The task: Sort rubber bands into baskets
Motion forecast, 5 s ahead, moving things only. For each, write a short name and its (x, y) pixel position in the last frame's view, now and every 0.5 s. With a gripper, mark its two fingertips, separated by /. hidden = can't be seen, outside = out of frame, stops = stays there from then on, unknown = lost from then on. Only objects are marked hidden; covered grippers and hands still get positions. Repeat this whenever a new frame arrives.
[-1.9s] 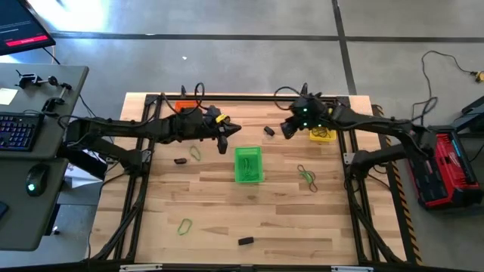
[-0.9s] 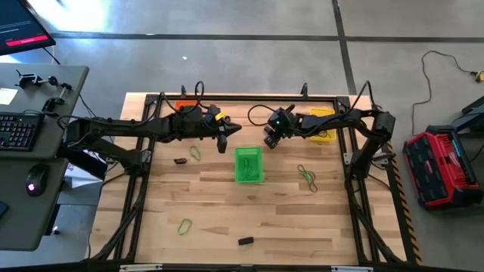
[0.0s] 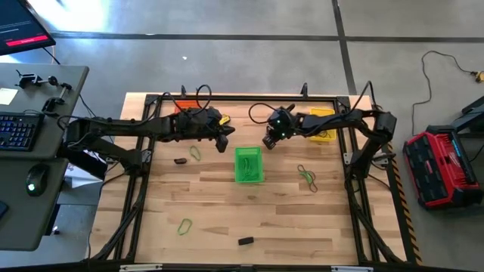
robot's left gripper: (234, 129)/(234, 129) (238, 131)/(238, 131) (228, 151)/(228, 151) (192, 161)/(192, 161) (182, 158)/(183, 164) (180, 156)/(181, 164) (179, 159)/(180, 165) (189, 154)/(189, 154) (190, 121)/(190, 121) (186, 115)/(186, 115) (189, 118)/(190, 118)
robot's right gripper: (267, 135)/(267, 135) (264, 126)/(264, 126) (267, 119)/(268, 119) (268, 122)/(268, 122) (266, 130)/(266, 130) stops

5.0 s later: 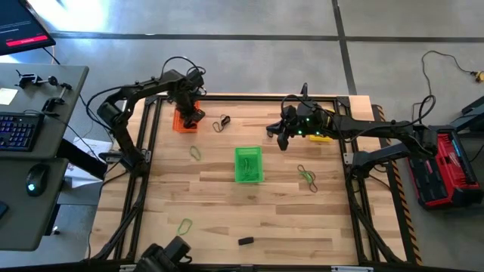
robot's left gripper: (189, 118)/(190, 118) (185, 112)/(189, 115) (206, 105)/(208, 107) (226, 112)/(227, 114) (236, 134)/(237, 136) (238, 147)/(238, 148) (235, 155)/(235, 156) (225, 173)/(225, 173) (208, 173)/(208, 173) stops
robot's right gripper: (267, 129)/(267, 129) (267, 128)/(267, 128) (279, 141)/(280, 139) (305, 171)/(310, 167) (304, 176)/(309, 172) (309, 179)/(313, 175) (306, 179)/(310, 175) (300, 179)/(304, 175) (303, 179)/(307, 175) (307, 179)/(311, 175) (306, 178)/(306, 178)

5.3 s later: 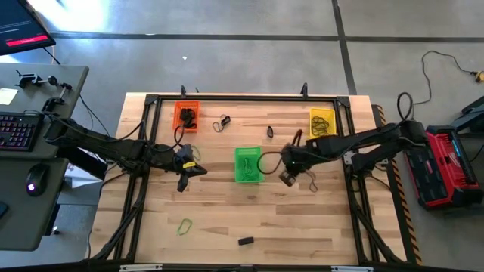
robot's left gripper: (207, 173)/(207, 173) (208, 173)/(208, 173) (203, 178)/(203, 178) (199, 177)/(199, 177) (199, 176)/(199, 176) (199, 176)/(199, 176) (202, 174)/(202, 174) (203, 179)/(203, 179) (225, 197)/(225, 197) (237, 227)/(237, 227) (238, 233)/(239, 238)
robot's right gripper: (287, 171)/(287, 171) (255, 160)/(255, 160) (244, 161)/(244, 161) (246, 161)/(246, 161) (246, 161)/(247, 161) (247, 164)/(252, 160) (239, 163)/(239, 163) (260, 162)/(260, 162) (283, 159)/(283, 159) (287, 169)/(287, 169) (288, 169)/(288, 169)

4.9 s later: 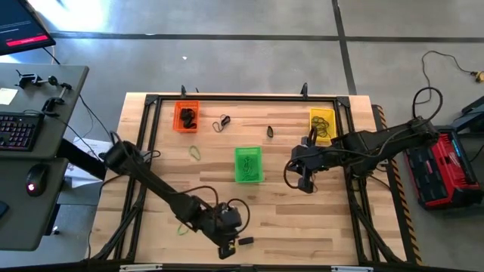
robot's left gripper: (238, 234)/(239, 237) (242, 233)/(244, 241) (242, 237)/(244, 246) (242, 238)/(243, 246) (242, 240)/(242, 244) (239, 243)/(239, 243) (227, 208)/(227, 208) (205, 164)/(205, 164) (188, 140)/(188, 140) (180, 125)/(180, 125) (181, 125)/(181, 125)
robot's right gripper: (288, 169)/(288, 169) (289, 171)/(289, 171) (290, 171)/(290, 171) (290, 170)/(290, 170) (290, 170)/(290, 170) (290, 170)/(290, 170) (290, 170)/(290, 170) (289, 170)/(289, 170) (286, 167)/(286, 167) (277, 150)/(277, 150) (276, 140)/(276, 140)

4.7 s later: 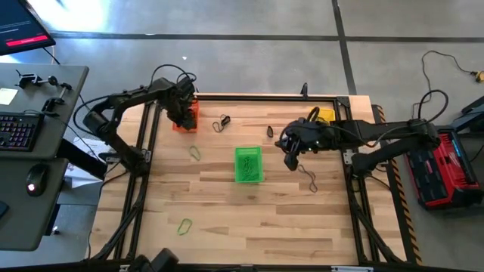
robot's left gripper: (180, 125)/(180, 125) (181, 126)/(181, 126) (179, 127)/(181, 128) (180, 117)/(183, 120) (196, 135)/(197, 139) (201, 144)/(200, 149) (202, 147)/(198, 155) (201, 151)/(196, 158) (199, 154)/(197, 158) (206, 153)/(206, 153) (235, 148)/(235, 148)
robot's right gripper: (276, 144)/(276, 144) (276, 139)/(276, 139) (276, 138)/(276, 138) (277, 134)/(277, 134) (277, 134)/(277, 134) (276, 128)/(276, 128) (276, 128)/(276, 128) (276, 128)/(276, 128) (277, 129)/(277, 129) (277, 129)/(277, 129) (284, 127)/(284, 127)

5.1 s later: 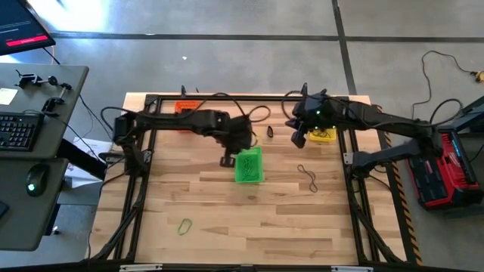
robot's left gripper: (240, 151)/(240, 151) (250, 166)/(250, 166) (249, 175)/(249, 175) (250, 171)/(250, 176) (253, 157)/(253, 163) (248, 136)/(248, 136) (224, 132)/(224, 132) (217, 127)/(221, 131) (217, 128)/(221, 133) (220, 127)/(222, 129) (224, 124)/(224, 124)
robot's right gripper: (286, 125)/(286, 125) (296, 119)/(296, 119) (298, 121)/(298, 121) (298, 121)/(298, 121) (296, 120)/(296, 120) (292, 115)/(292, 115) (287, 112)/(287, 112) (281, 113)/(281, 113) stops

